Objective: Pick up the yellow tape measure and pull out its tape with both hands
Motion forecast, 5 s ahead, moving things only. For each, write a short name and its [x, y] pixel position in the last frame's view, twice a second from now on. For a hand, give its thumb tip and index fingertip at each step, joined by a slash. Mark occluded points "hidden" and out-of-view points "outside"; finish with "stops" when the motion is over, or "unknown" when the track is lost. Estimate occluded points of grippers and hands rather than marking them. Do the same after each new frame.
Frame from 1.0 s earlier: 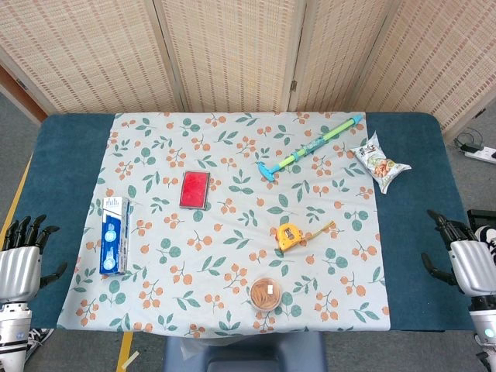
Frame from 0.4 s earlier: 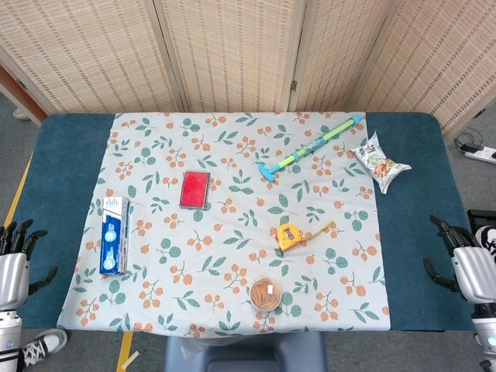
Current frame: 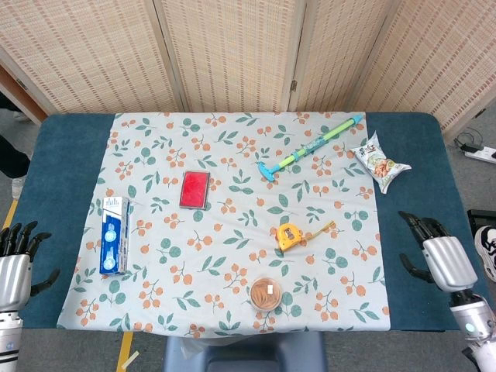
yellow tape measure: [288, 236] [288, 236] [288, 236] [288, 236] [288, 228] [275, 210] [251, 204] [233, 204] [226, 205] [228, 207] [230, 206]
left robot hand: [59, 270]/[51, 234] [60, 274]/[53, 239] [55, 277]/[47, 243] [52, 277]/[43, 243] [67, 265]/[59, 230] [148, 235]/[150, 194] [199, 228]/[203, 178] [220, 225]/[226, 174] [228, 222]/[235, 174] [226, 219]/[231, 170] [224, 217]/[229, 176]
right robot hand: [401, 254]/[399, 212] [329, 246]/[311, 210] [298, 246]/[274, 218] [294, 246]/[271, 219] [292, 239]/[277, 216] [275, 224]/[268, 195] [250, 218]/[246, 188] [232, 217]/[229, 188] stops

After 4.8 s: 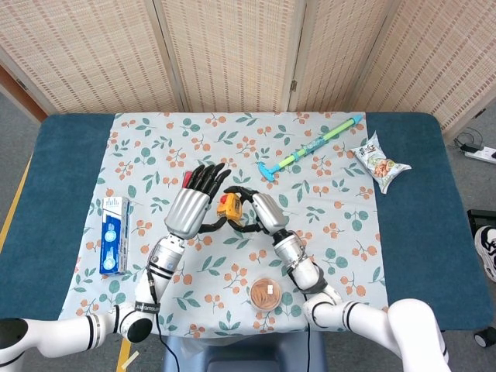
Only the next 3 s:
yellow tape measure: [229, 206] [232, 205] [234, 204] [238, 202] [260, 204] [300, 211] [335, 219]
left robot hand: [226, 219]/[230, 170] [223, 214]/[228, 184] [221, 210]/[225, 196] [217, 205]/[219, 200] [190, 192]/[191, 188] [137, 175]/[138, 171] [102, 170]/[102, 165]
right robot hand: [229, 220]/[225, 191] [231, 219]/[227, 190] [232, 217]/[228, 189] [235, 216]/[231, 187] [258, 217]/[254, 189] [299, 224]/[295, 196] [333, 232]/[329, 203]

